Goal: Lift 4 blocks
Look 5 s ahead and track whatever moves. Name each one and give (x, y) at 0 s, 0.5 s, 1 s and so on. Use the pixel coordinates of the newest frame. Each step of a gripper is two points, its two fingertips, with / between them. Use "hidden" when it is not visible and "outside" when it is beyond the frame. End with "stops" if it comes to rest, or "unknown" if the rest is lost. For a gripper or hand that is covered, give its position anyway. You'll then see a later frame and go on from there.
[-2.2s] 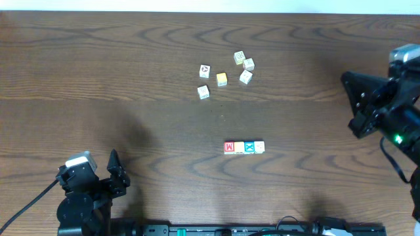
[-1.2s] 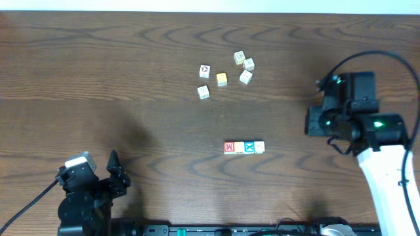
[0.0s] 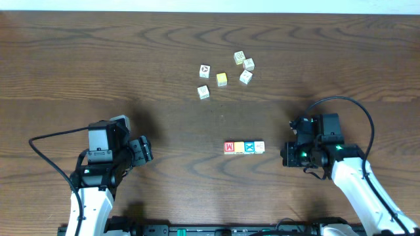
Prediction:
red M block: (229, 148) (229, 148) (229, 148) (227, 148) (225, 149) (223, 149) (221, 149) stops
yellow-topped block: (239, 148) (239, 148) (239, 148) (237, 148) (235, 149) (233, 149) (231, 149) stops
blue X block: (249, 147) (249, 147) (249, 147) (248, 148) (246, 148) (244, 148) (242, 149) stops
white picture block: (259, 147) (259, 147) (259, 147) (258, 148) (255, 148) (253, 148) (252, 149) stops
robot's left gripper: (127, 147)/(149, 142) (128, 147)/(150, 142) (128, 147)/(150, 142) (128, 147)/(150, 142) (128, 146)/(150, 142) (128, 146)/(150, 142) (139, 143)/(143, 142) (161, 137)/(161, 137) (193, 139)/(194, 139) (197, 143)/(198, 143) (205, 144)/(206, 144)
robot's right gripper: (282, 152)/(282, 152) (275, 150)/(275, 150) (269, 145)/(269, 145) (269, 146)/(269, 146) (261, 146)/(261, 146) (256, 146)/(256, 146) (256, 147)/(256, 147) (257, 149)/(257, 149) stops

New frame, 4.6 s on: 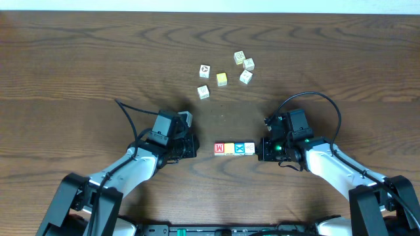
robot's left gripper: (199, 144)/(199, 144) (206, 144)/(206, 144) (207, 142)/(208, 142) (207, 143)/(208, 143) (212, 147)/(213, 147) stops

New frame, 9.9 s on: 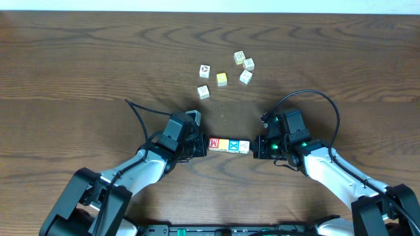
red M block: (214, 144) (212, 144) (217, 136) stops
yellow-topped block: (224, 146) (222, 143) (227, 138) stops
blue X block: (234, 146) (232, 143) (237, 142) (238, 142) (238, 143) (239, 142) (239, 141) (240, 139) (240, 138) stops
white picture block: (244, 147) (243, 143) (247, 144) (247, 146) (247, 147) (248, 145) (249, 143) (249, 141) (250, 139) stops
robot's left gripper: (210, 141)/(211, 141) (209, 141)/(210, 141) (212, 132)/(213, 132) (213, 130)/(214, 130) (214, 132)/(214, 132) stops
robot's right gripper: (249, 147)/(249, 147) (248, 141)/(248, 141) (251, 144)/(251, 144) (251, 146)/(251, 146) (252, 147)/(252, 147) (253, 144)/(253, 144) (253, 141)/(253, 141) (254, 139)/(254, 139) (254, 137)/(254, 137) stops

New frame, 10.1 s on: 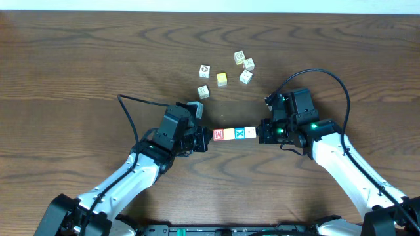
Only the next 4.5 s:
red M block: (219, 135) (219, 134) (220, 132) (219, 132) (219, 132) (220, 131) (220, 129) stops
robot's left gripper: (214, 132)/(215, 133) (214, 131)/(215, 131) (215, 129)/(215, 129) (214, 129)/(215, 129) (214, 129)/(215, 129) (214, 129)/(215, 129) (216, 123)/(216, 124) stops

